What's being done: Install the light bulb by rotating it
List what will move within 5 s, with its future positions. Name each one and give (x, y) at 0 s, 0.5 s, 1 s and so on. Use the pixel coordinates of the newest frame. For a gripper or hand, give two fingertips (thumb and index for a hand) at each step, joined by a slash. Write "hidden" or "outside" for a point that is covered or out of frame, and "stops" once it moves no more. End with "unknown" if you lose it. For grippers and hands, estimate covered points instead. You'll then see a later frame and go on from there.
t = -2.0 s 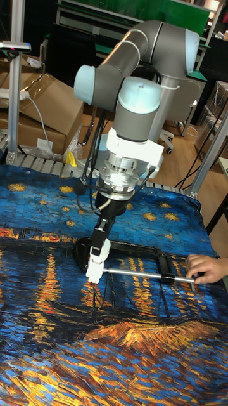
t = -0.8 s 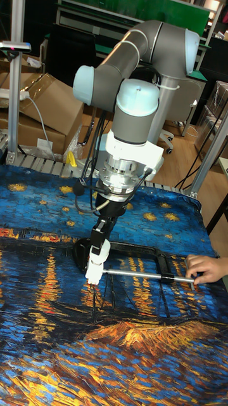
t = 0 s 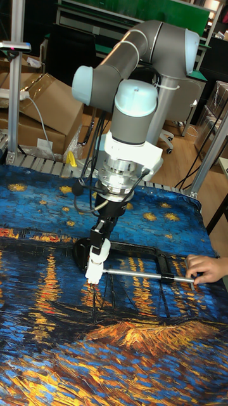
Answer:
black two-finger gripper: (95, 254)/(104, 245) (95, 254)/(105, 245) (94, 254)/(106, 247) (92, 254)/(108, 248) (91, 254)/(108, 250) (90, 253)/(109, 251) (90, 252)/(109, 251) (90, 252)/(109, 250) (89, 252)/(109, 250) (90, 253)/(110, 252) (90, 255)/(110, 254)

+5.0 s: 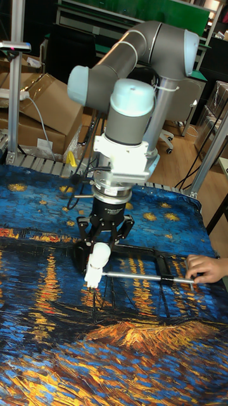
black two-finger gripper: (90, 255)/(110, 254) (92, 256)/(110, 252) (94, 256)/(109, 250) (91, 252)/(105, 246) (90, 250)/(103, 243) (90, 251)/(103, 244) (92, 253)/(104, 245) (93, 256)/(106, 247) stops
hand on the right: (194, 282)/(186, 278) (194, 281)/(186, 278) (193, 281)/(185, 277) (193, 281)/(185, 277) (193, 281)/(186, 277) (192, 280)/(184, 276) (187, 273)/(179, 270) (183, 267)/(173, 263) (175, 265)/(164, 264) (169, 269)/(157, 271) (170, 269)/(157, 271)

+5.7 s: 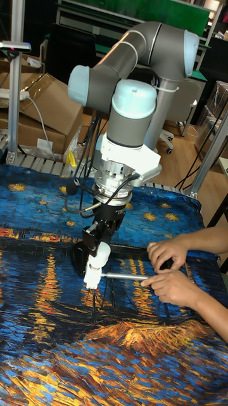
white light bulb: (99, 255) (99, 256) (100, 256) (99, 256) (99, 256) (99, 257) (99, 257) (97, 256) (97, 256) (101, 259) (104, 262)
black two-finger gripper: (93, 256)/(106, 248) (93, 257)/(107, 249) (94, 257)/(107, 250) (92, 256)/(107, 250) (91, 256)/(108, 251) (91, 257)/(109, 252) (90, 256)/(109, 253) (88, 255)/(108, 254) (88, 254)/(109, 255) (91, 256)/(112, 258) (94, 258)/(115, 260)

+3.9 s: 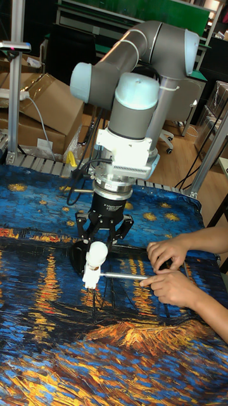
white light bulb: (97, 255) (100, 258) (103, 261) (106, 264) (104, 265) (103, 267) (100, 264) (98, 260) (97, 255) (97, 250) (97, 247)
black two-finger gripper: (87, 254)/(108, 255) (90, 256)/(111, 257) (94, 258)/(115, 260) (96, 260)/(117, 262) (94, 261)/(116, 263) (93, 263)/(114, 264) (90, 260)/(112, 261) (88, 256)/(109, 257) (87, 251)/(108, 253) (87, 246)/(109, 248) (89, 244)/(107, 241)

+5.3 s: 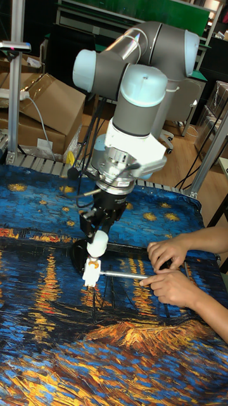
white light bulb: (97, 245) (98, 247) (99, 249) (99, 250) (99, 250) (98, 251) (98, 252) (98, 253) stops
black two-finger gripper: (90, 243)/(105, 238) (91, 245)/(104, 238) (93, 247)/(103, 239) (94, 249)/(103, 240) (94, 249)/(102, 241) (93, 250)/(102, 242) (93, 252)/(102, 243) (93, 253)/(102, 244) (93, 254)/(102, 245) (93, 255)/(102, 246) (92, 256)/(103, 246)

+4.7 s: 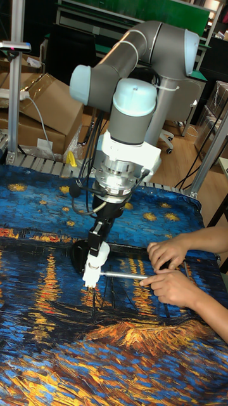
black two-finger gripper: (93, 256)/(102, 246) (92, 255)/(103, 247) (90, 255)/(104, 247) (89, 254)/(104, 246) (87, 252)/(104, 242) (86, 249)/(103, 238) (88, 251)/(102, 238) (93, 256)/(102, 242) (96, 260)/(101, 244) (95, 261)/(101, 246) (95, 260)/(101, 247)
hand on the right: (170, 269)/(156, 271) (172, 270)/(157, 272) (173, 271)/(157, 273) (174, 272)/(158, 274) (174, 272)/(158, 274) (174, 272)/(158, 273) (174, 273)/(158, 273) (174, 273)/(158, 273) (174, 273)/(158, 273) (172, 276)/(158, 274) (172, 276)/(158, 274)
hand on the left: (156, 272)/(140, 283) (157, 273)/(140, 285) (157, 275)/(140, 286) (157, 276)/(141, 287) (158, 275)/(141, 286) (159, 274)/(142, 286) (160, 274)/(142, 286) (160, 274)/(142, 286) (149, 272)/(132, 284) (108, 261)/(91, 274) (106, 260)/(87, 269)

